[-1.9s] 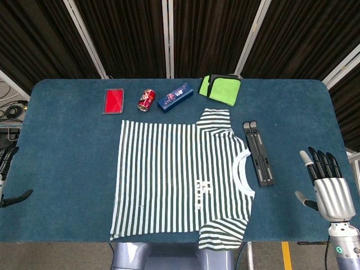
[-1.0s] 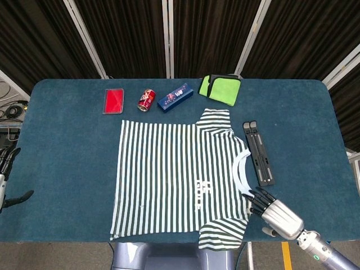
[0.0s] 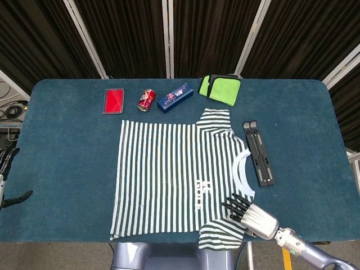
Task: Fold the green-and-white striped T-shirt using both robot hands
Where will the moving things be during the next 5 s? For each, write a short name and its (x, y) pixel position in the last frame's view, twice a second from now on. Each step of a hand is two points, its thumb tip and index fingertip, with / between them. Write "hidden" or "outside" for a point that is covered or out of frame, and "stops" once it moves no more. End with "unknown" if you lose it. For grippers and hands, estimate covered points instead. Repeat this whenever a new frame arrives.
left robot hand: (32, 191)/(19, 148) (32, 191)/(19, 148) (35, 192)/(23, 150) (60, 206)/(59, 179) (86, 226)/(92, 211) (104, 237)/(110, 224) (113, 240)/(118, 229) (113, 241)/(118, 230) (112, 239)/(116, 229) (113, 235)/(117, 229) (115, 232)/(119, 228)
right robot hand: (244, 230)/(228, 217) (242, 228)/(229, 215) (240, 225)/(230, 215) (238, 223)/(230, 216) (237, 222)/(230, 216) (237, 221)/(231, 215) stops

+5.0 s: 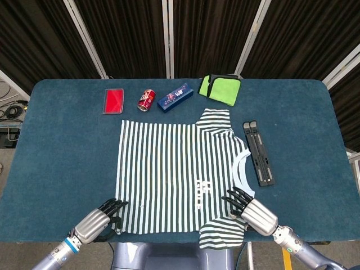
green-and-white striped T-shirt: (182, 179) (182, 179) (182, 179) (181, 190) (181, 203) (181, 208) (181, 208) (181, 198) (181, 189) (181, 183) (181, 178)
left robot hand: (115, 232)/(119, 228) (114, 229)/(118, 226) (112, 232)/(116, 229) (108, 245)/(112, 242) (104, 259)/(108, 256) (104, 266)/(108, 263) (104, 265)/(109, 262) (105, 242)/(109, 238) (107, 212)/(110, 208) (109, 188)/(111, 183) (112, 173)/(115, 169)
right robot hand: (237, 219)/(232, 214) (237, 218)/(232, 213) (235, 222)/(230, 218) (234, 239)/(229, 235) (234, 256)/(229, 252) (234, 264)/(230, 261) (235, 262)/(231, 258) (234, 236)/(230, 232) (232, 206)/(227, 202) (229, 182)/(225, 178) (230, 166)/(226, 162)

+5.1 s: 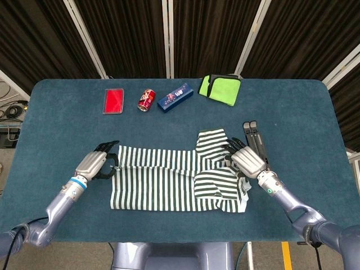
left robot hand: (114, 170)/(116, 167) (116, 161)/(119, 157) (117, 157)/(119, 154) (118, 156)/(120, 152) (117, 155)/(120, 147) (113, 150)/(117, 129) (109, 147)/(114, 125) (107, 147)/(112, 124) (96, 144)/(101, 120) (61, 160)/(60, 125) (43, 175)/(35, 133)
right robot hand: (231, 163)/(227, 160) (231, 155)/(227, 151) (232, 152)/(228, 148) (232, 151)/(228, 147) (232, 151)/(228, 147) (234, 153)/(226, 140) (237, 157)/(223, 129) (240, 159)/(226, 130) (251, 161)/(234, 131) (242, 148)/(226, 116) (227, 142)/(210, 113)

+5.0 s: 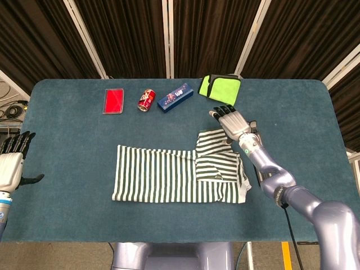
left robot hand: (43, 175)/(35, 133) (45, 174)/(37, 133) (45, 174)/(38, 133) (46, 174)/(40, 133) (47, 174)/(41, 133) (48, 175)/(42, 134) (48, 175)/(42, 134) (50, 176)/(44, 135) (52, 178)/(46, 136) stops
right robot hand: (227, 142)/(210, 113) (214, 142)/(205, 123) (212, 141)/(206, 128) (212, 141)/(207, 131) (212, 141)/(208, 133) (211, 141)/(208, 135) (211, 141)/(209, 136) (212, 142)/(210, 138) (214, 147)/(211, 144) (213, 156)/(209, 153) (213, 165)/(210, 161)

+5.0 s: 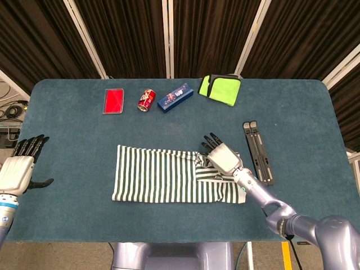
left robot hand: (53, 179)/(49, 137) (54, 180)/(50, 138) (55, 180)/(52, 139) (56, 180)/(53, 139) (59, 179)/(58, 139) (83, 177)/(95, 151) (97, 184)/(107, 171) (114, 179)/(124, 170) (117, 177)/(127, 168) (114, 175)/(124, 167) (117, 176)/(127, 168)
right robot hand: (213, 165)/(210, 162) (216, 170)/(212, 165) (221, 175)/(213, 164) (229, 178)/(215, 158) (243, 178)/(225, 146) (273, 175)/(272, 137) (285, 175)/(292, 136) (286, 175)/(294, 136) stops

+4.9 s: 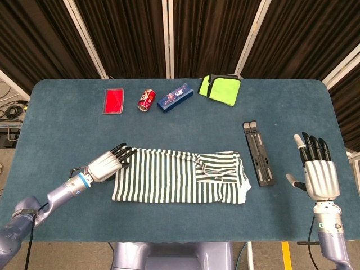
green-and-white striped T-shirt: (180, 177) (180, 177) (180, 177) (180, 177) (180, 177) (180, 177) (179, 177) (179, 177) (177, 177) (171, 177) (155, 177)
left robot hand: (117, 177)/(126, 168) (119, 176)/(128, 169) (121, 174)/(130, 168) (123, 172)/(130, 168) (123, 172)/(127, 170) (122, 173)/(125, 170) (119, 172)/(122, 170) (120, 173)/(123, 170) (117, 172)/(120, 169) (109, 171)/(112, 169) (93, 172)/(96, 170)

